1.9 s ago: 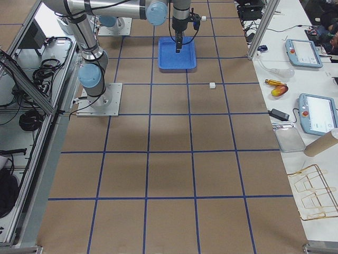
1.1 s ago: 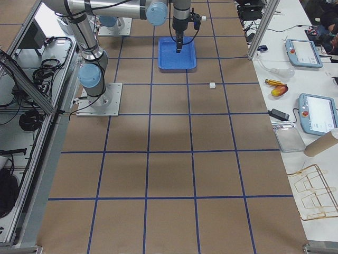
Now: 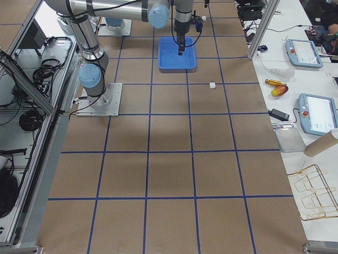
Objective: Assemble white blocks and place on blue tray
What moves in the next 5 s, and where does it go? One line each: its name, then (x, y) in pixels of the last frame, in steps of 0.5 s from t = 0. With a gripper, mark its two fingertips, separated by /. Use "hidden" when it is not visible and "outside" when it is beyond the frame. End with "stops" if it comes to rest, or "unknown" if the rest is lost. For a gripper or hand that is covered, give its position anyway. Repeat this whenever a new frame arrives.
small white block: (204, 18) hidden hidden (204, 18) (203, 18) (198, 17) (192, 23) (184, 35) (180, 43) (177, 49) (176, 50)
robot's left gripper: (204, 3)/(206, 9) (205, 13)/(206, 19) (204, 16)/(205, 21) (204, 18)/(205, 21) (204, 19)/(205, 21) (201, 16)/(202, 18) (191, 20)/(191, 22) (184, 32)/(184, 34) (180, 44)/(180, 46) (178, 48)/(178, 50) (176, 50)/(177, 53)
robot's right gripper: (179, 44)/(180, 55) (191, 55)/(196, 67) (200, 66)/(210, 76) (202, 75)/(215, 82) (204, 79)/(218, 83) (205, 82)/(219, 85) (207, 86)/(220, 87) (208, 87)/(222, 88) (206, 86)/(219, 87) stops

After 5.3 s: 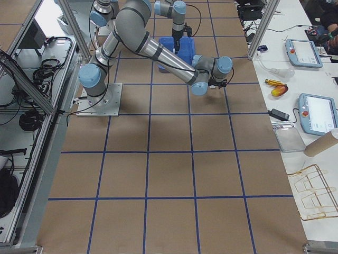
small white block: (212, 85) (212, 85) (212, 85) (212, 85) (212, 85) (210, 80) (207, 73) (196, 65) (185, 57) (180, 54) (177, 54)
robot's left gripper: (176, 50)/(176, 54) (175, 47)/(177, 54) (180, 39)/(182, 46) (177, 40)/(178, 43) (177, 42)/(177, 42) (178, 44)/(178, 44) (178, 45)/(178, 45) (177, 46)/(177, 46) (176, 45)/(176, 45) (175, 47)/(175, 47) (175, 48)/(175, 48)
robot's right gripper: (205, 87)/(218, 88) (205, 87)/(218, 88) (205, 87)/(218, 87) (206, 87)/(216, 88) (208, 88)/(213, 88) (207, 84)/(212, 85) (202, 74)/(208, 75) (190, 64)/(195, 65) (183, 59)/(188, 59) (177, 56)/(182, 56) (175, 56)/(179, 56)

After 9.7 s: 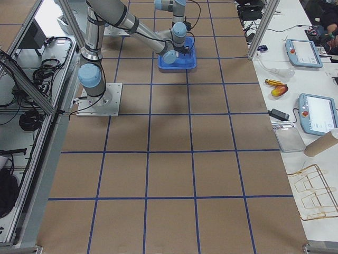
robot's left gripper: (175, 49)/(175, 49) (177, 49)/(177, 49) (177, 48)/(177, 48) (176, 48)/(176, 48) (175, 49)/(175, 49) (175, 49)/(175, 49) (175, 50)/(175, 50) (175, 50)/(175, 50) (178, 46)/(178, 46) (183, 28)/(183, 28) (182, 10)/(182, 12)
robot's right gripper: (172, 54)/(184, 55) (175, 53)/(186, 56) (177, 54)/(186, 62) (182, 50)/(187, 61) (182, 48)/(182, 59) (177, 44)/(175, 55) (176, 42)/(173, 52) (175, 40)/(172, 50) (174, 38)/(171, 49) stops

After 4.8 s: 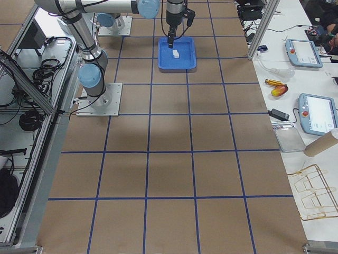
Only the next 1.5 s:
robot's left gripper: (183, 16)/(183, 16) (181, 4)/(182, 8) outside/(181, 2) outside

